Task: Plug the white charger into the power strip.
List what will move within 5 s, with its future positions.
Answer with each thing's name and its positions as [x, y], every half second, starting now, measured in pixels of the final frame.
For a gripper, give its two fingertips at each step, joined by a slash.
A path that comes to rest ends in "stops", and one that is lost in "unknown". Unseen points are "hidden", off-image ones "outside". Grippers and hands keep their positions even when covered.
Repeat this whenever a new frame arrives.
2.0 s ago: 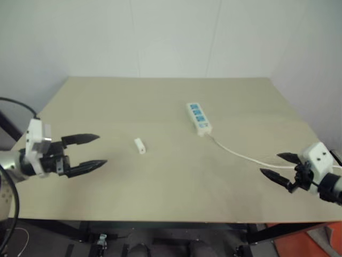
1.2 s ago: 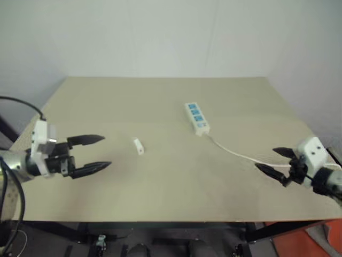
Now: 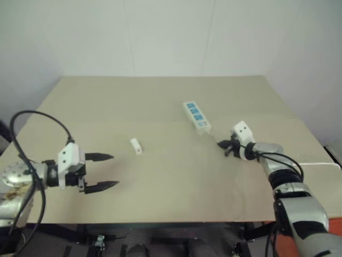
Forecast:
white power strip with blue sockets: [197, 118] [195, 138] [197, 137] [198, 137] [197, 137] [196, 136] [194, 136] [192, 134] [192, 134] [193, 135] [194, 136]
left gripper: [114, 157]/[120, 182] [120, 152]/[123, 176] [120, 151]/[125, 175] [121, 151]/[126, 174] [124, 148]/[129, 171] [126, 147]/[130, 171] [131, 142]/[130, 165] [141, 135]/[131, 154] [144, 140]/[132, 152] [142, 143]/[132, 152] [142, 145]/[133, 150]
right gripper: [219, 142]/[217, 143] [219, 168]/[216, 170] [215, 157]/[206, 161] [212, 147]/[195, 151] [210, 145]/[193, 149] [209, 145]/[192, 148] [207, 144]/[191, 147] [206, 143]/[190, 146] [206, 142]/[190, 146] [206, 143]/[190, 147] [208, 144]/[192, 148]

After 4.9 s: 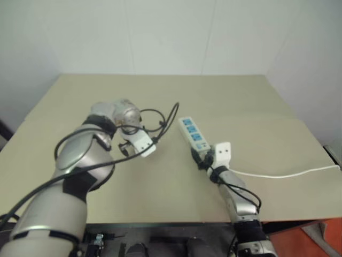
white power strip with blue sockets: [194, 136] [196, 137] [197, 137] [189, 144] [170, 161] [151, 178] [150, 176] [153, 174] stops
white charger: hidden hidden hidden hidden hidden [155, 150] [155, 154] [155, 160] [159, 163] [161, 163] [162, 164]
left gripper: [141, 145]/[133, 150] [143, 145]/[135, 149] [150, 141]/[142, 146] [157, 138]/[151, 143] [157, 139]/[155, 146] [157, 141]/[160, 149] [157, 145]/[161, 154] [158, 152]/[161, 161] [162, 155]/[164, 164] [164, 155]/[166, 164] [165, 156]/[167, 165]
right gripper: [207, 144]/[191, 148] [209, 145]/[193, 149] [209, 146]/[193, 149] [203, 149]/[189, 155] [188, 158]/[179, 170] [173, 167]/[169, 186] [172, 166]/[169, 185] [174, 163]/[172, 183] stops

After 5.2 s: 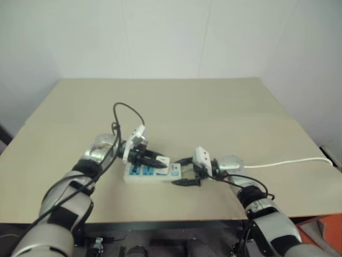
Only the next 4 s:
white power strip with blue sockets: [153, 173] [153, 173] [152, 173] [152, 173] [155, 173] [157, 172] [160, 171] stops
white charger: [162, 165] [162, 167] [160, 169] [161, 170] [163, 169] [166, 169] [169, 168] stops
left gripper: [166, 157]/[168, 167] [166, 160]/[167, 169] [164, 162]/[165, 171] [165, 163]/[166, 173] [151, 160]/[151, 173] [134, 157]/[134, 173] [117, 154]/[116, 173] [111, 156]/[111, 177] [110, 155]/[111, 177]
right gripper: [174, 163]/[171, 182] [174, 163]/[171, 182] [173, 163]/[170, 183] [173, 164]/[170, 183] [182, 164]/[181, 184] [193, 165]/[193, 186] [205, 166]/[206, 188] [235, 165]/[236, 191] [255, 171]/[255, 198]

